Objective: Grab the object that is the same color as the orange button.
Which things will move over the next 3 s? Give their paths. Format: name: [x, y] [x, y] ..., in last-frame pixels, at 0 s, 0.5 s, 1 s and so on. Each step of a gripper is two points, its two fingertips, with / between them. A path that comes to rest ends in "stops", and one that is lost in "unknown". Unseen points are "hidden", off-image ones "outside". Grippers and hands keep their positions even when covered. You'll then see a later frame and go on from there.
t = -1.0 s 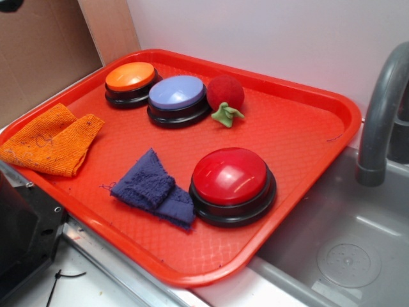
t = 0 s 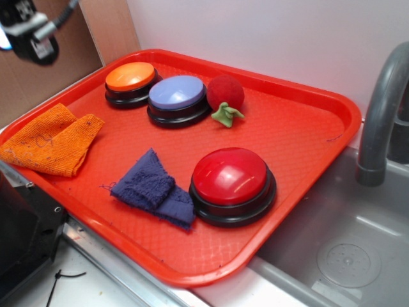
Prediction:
orange cloth: [52, 142] [52, 142] [52, 142] [52, 143] [49, 142] [50, 140] [58, 119]
robot's right gripper: [12, 42]/[45, 52] [33, 89]/[72, 101] [16, 111]/[59, 123] [30, 139]/[72, 145] [38, 148]/[68, 148] [45, 147]/[64, 147] [53, 128]/[66, 129]

